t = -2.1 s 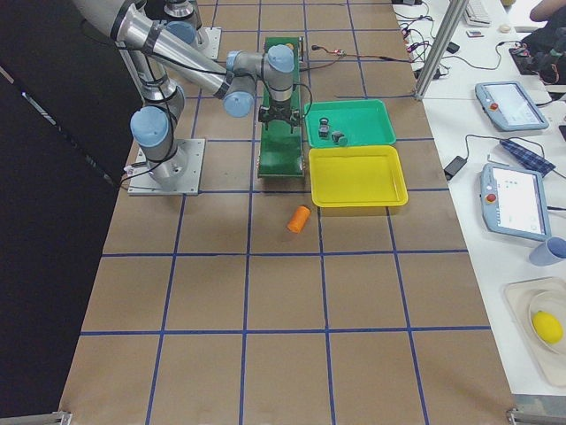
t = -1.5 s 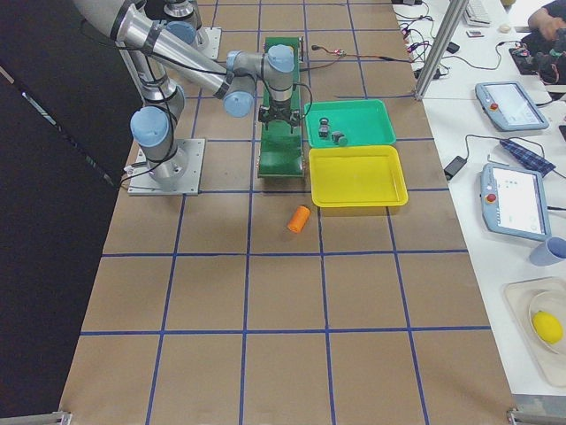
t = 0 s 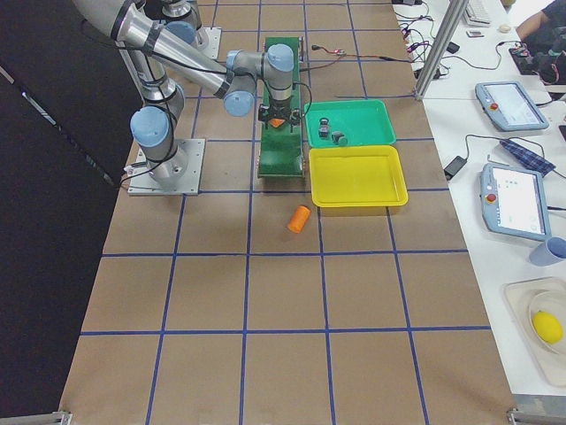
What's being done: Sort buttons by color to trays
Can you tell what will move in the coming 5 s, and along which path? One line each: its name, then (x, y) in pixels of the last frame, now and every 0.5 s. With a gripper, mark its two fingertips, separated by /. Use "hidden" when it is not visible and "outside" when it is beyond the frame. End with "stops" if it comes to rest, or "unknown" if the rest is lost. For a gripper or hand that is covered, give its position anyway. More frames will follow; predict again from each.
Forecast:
orange cylinder with white print: (279, 120) (279, 123) (279, 125) (279, 128) (279, 130) (279, 133) (279, 136) (279, 139) (278, 143) (278, 147) (278, 150)

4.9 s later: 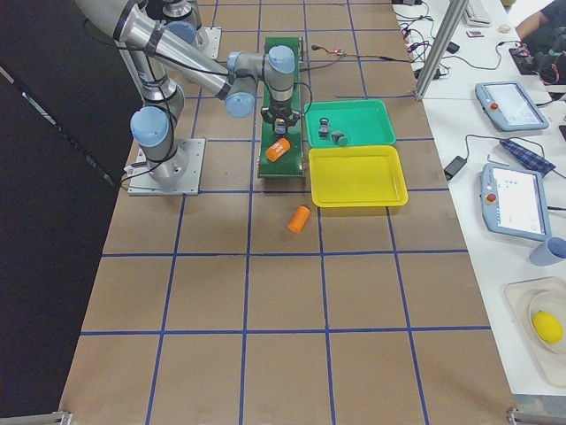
orange cylinder with white print: (278, 150) (278, 153) (278, 157) (278, 161) (278, 165) (279, 187) (279, 212) (269, 222) (259, 232) stops
yellow push button: (280, 126) (296, 125) (310, 130) (320, 146) (330, 161) stops
yellow push button: hidden hidden (287, 95) hidden hidden hidden (286, 113) (286, 116) (286, 119) (289, 120) (296, 120)
robot's right gripper: (273, 129)/(287, 131) (283, 129)/(293, 129) (314, 131)/(325, 131) (327, 154)/(338, 154) (319, 147)/(338, 148) (292, 132)/(315, 132) (280, 124)/(302, 124) (278, 124)/(301, 123) (275, 125)/(298, 125) (275, 125)/(296, 125) (281, 127)/(291, 128)

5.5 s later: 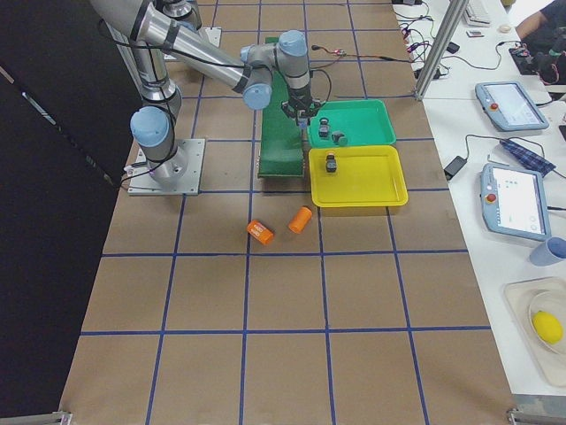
yellow push button: (302, 120) (322, 148) (341, 174) stops
robot's right gripper: (299, 125)/(309, 124) (330, 146)/(340, 146) (336, 171)/(351, 170) (327, 161)/(352, 160) (314, 119)/(338, 121) (300, 89)/(324, 91) (305, 70)/(330, 74) (298, 52)/(323, 58) (295, 50)/(316, 61) (301, 47)/(307, 63) (304, 45)/(303, 62)

